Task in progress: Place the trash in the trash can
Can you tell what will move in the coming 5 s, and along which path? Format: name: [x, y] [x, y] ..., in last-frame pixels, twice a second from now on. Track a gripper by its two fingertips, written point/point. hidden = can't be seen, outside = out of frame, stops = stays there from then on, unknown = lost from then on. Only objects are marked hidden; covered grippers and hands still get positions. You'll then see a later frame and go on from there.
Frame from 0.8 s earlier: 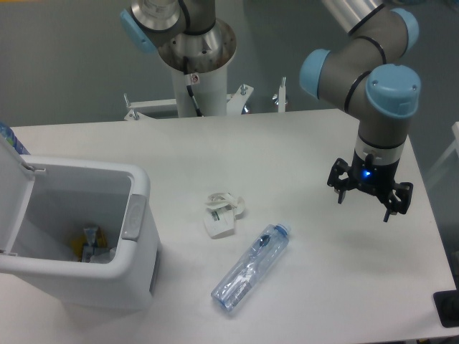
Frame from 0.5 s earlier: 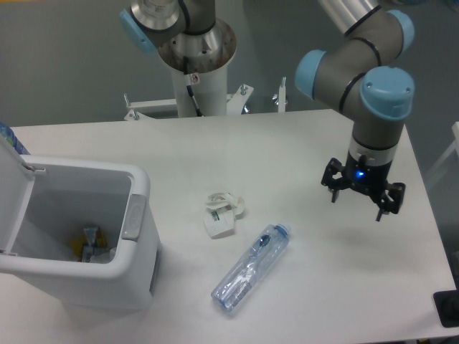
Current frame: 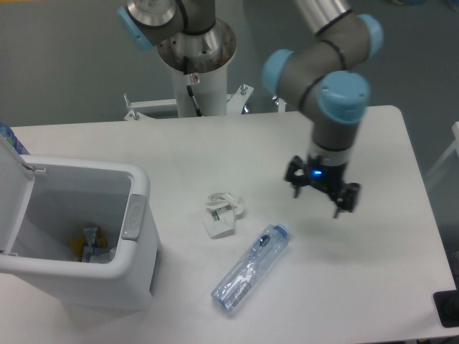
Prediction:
crumpled white wrapper: [223, 214] [223, 214] [221, 214] [226, 214] [237, 216] [240, 222] [190, 216] [110, 220] [87, 240] stops
gripper: [339, 216]/[302, 198] [247, 211]/[220, 188] [221, 219]/[199, 194] [211, 211]/[211, 211] [234, 205]/[234, 205] [239, 221]/[239, 221] [174, 214]/[174, 214] [70, 207]/[45, 192] [82, 209]/[34, 179] [250, 254]/[196, 237] [283, 290]/[240, 276]

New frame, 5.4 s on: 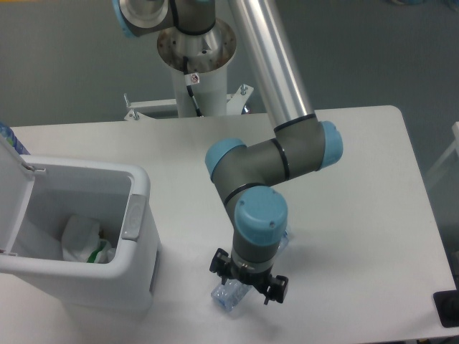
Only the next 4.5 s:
clear plastic bottle: [251, 268] [251, 268] [251, 267] [255, 271] [262, 281] [240, 274] [157, 240] [46, 199] [57, 208] [68, 218]
gripper: [269, 300]/[230, 283] [250, 308]/[215, 287] [250, 312]/[217, 292] [247, 311]/[232, 302] [268, 316]/[258, 312] [252, 304]/[238, 299] [150, 245]/[134, 235] [10, 201]/outside [41, 235]/outside [75, 241]/[20, 197]

